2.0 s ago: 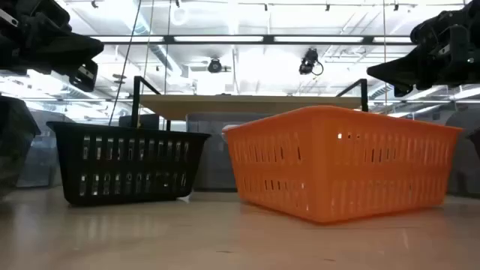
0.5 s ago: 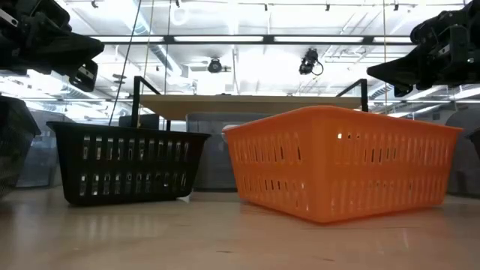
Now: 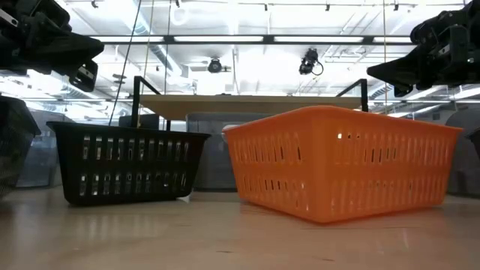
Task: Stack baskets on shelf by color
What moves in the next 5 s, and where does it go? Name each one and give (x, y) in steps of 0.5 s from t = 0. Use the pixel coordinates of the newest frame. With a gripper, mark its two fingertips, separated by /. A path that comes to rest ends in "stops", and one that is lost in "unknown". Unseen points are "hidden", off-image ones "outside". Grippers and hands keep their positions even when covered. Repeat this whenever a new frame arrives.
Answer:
robot's left gripper: (103, 49)/(99, 47) (103, 49)/(99, 47) (103, 49)/(100, 47) (102, 49)/(100, 47) (102, 49)/(100, 47) (103, 49)/(100, 47) (103, 49)/(100, 47) (103, 49)/(100, 47) (103, 49)/(99, 47) (103, 49)/(99, 47) (104, 19)/(101, 15)
robot's right gripper: (366, 72)/(366, 72) (366, 72)/(366, 72) (366, 72)/(366, 72) (366, 72)/(366, 72) (366, 72)/(366, 72) (366, 72)/(366, 72) (366, 72)/(366, 72) (367, 72)/(366, 72) (366, 72)/(366, 72) (366, 59)/(366, 60) (367, 57)/(366, 58)

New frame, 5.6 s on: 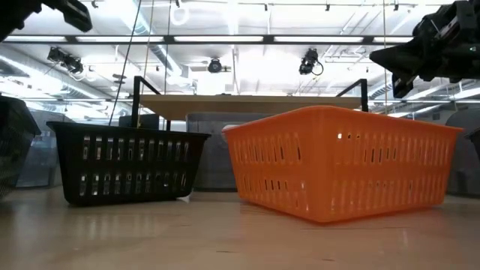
translucent gray bin: (45, 149) (45, 149) (45, 149) (45, 149) (45, 149) (46, 129) (47, 96) (113, 62) (179, 29) (182, 44) (185, 60)
robot's left gripper: outside outside outside (77, 79)/(71, 73) (49, 122)/(38, 113) (44, 134)/(39, 132) (67, 74)/(66, 74) (137, 6)/(137, 6) (191, 5)/(190, 5) (200, 42)/(200, 41) (201, 43)/(200, 42)
robot's right gripper: (369, 57)/(369, 58) (369, 70)/(369, 71) (369, 71)/(369, 72) (369, 73)/(369, 73) (369, 76)/(369, 76) (369, 76)/(369, 76) (369, 76)/(369, 76) (369, 76)/(369, 76) (369, 76)/(369, 76) (368, 79)/(368, 80) (368, 80)/(368, 80)

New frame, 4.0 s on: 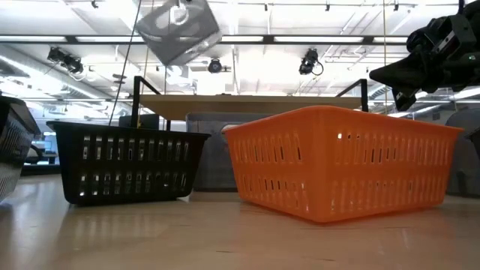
translucent gray bin: (179, 29) (182, 44) (185, 60) (187, 72) stops
robot's left gripper: (191, 5)/(190, 5) (200, 42)/(200, 41) (201, 43)/(200, 42) (194, 45)/(194, 43) (192, 47)/(192, 45) (195, 43)/(195, 43) outside outside outside outside outside
robot's right gripper: (369, 76)/(369, 76) (368, 79)/(368, 80) (368, 80)/(368, 80) (368, 80)/(368, 80) (368, 80)/(368, 80) (368, 80)/(368, 80) (381, 39)/(380, 39) (375, 6)/(370, 11) (334, 11)/(327, 17) (401, 55)/(382, 66) (428, 119)/(379, 130)

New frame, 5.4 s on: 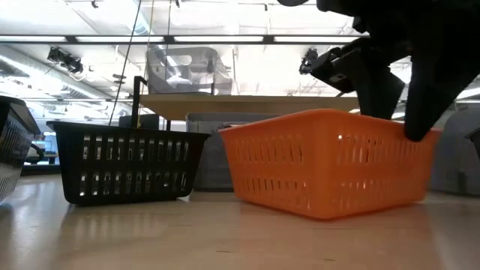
orange slotted basket: (329, 163) (340, 144) (326, 121) (305, 97) (290, 79) (292, 84) (290, 85) (290, 85) (290, 85) (292, 85) (264, 83)
robot's right gripper: (416, 142)/(379, 145) (417, 136)/(407, 137) (349, 13)/(345, 14) (309, 44)/(307, 44) (308, 69)/(307, 69) (307, 70)/(299, 66) (261, 26)/(266, 31) (251, 51)/(260, 56) (250, 72)/(259, 75) (255, 75)/(262, 78) (269, 74)/(269, 75)

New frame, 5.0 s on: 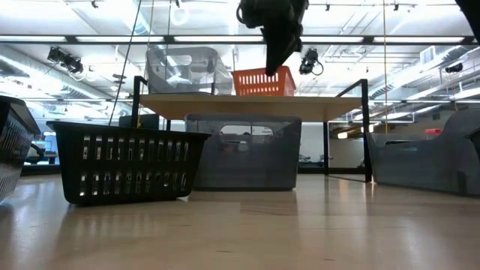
robot's right gripper: (269, 74)/(269, 75) (273, 71)/(273, 71) (278, 73)/(277, 74) (274, 77)/(274, 77) (273, 77)/(272, 78) (269, 77)/(269, 77) (271, 77)/(270, 77) (272, 74)/(272, 75) (272, 74)/(272, 75) (264, 66)/(263, 68) outside/(254, 8)

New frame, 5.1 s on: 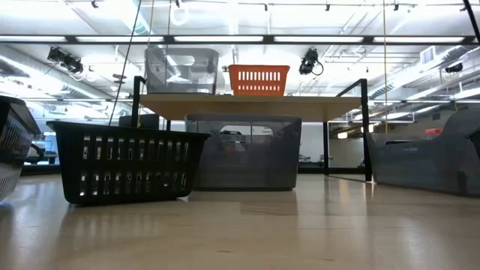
black slotted basket: (476, 144) (476, 144) (476, 144) (476, 144) (476, 144) (476, 144) (476, 144) (474, 151) (435, 126) (379, 85) (326, 47)
robot's right gripper: outside outside/(256, 10) (243, 45)/(226, 57) (223, 29)/(208, 41) (266, 84)/(244, 88) (392, 122)/(362, 127) outside/(460, 113) outside/(441, 145) (446, 160)/(442, 160) (338, 29)/(336, 29) (321, 28)/(320, 27)

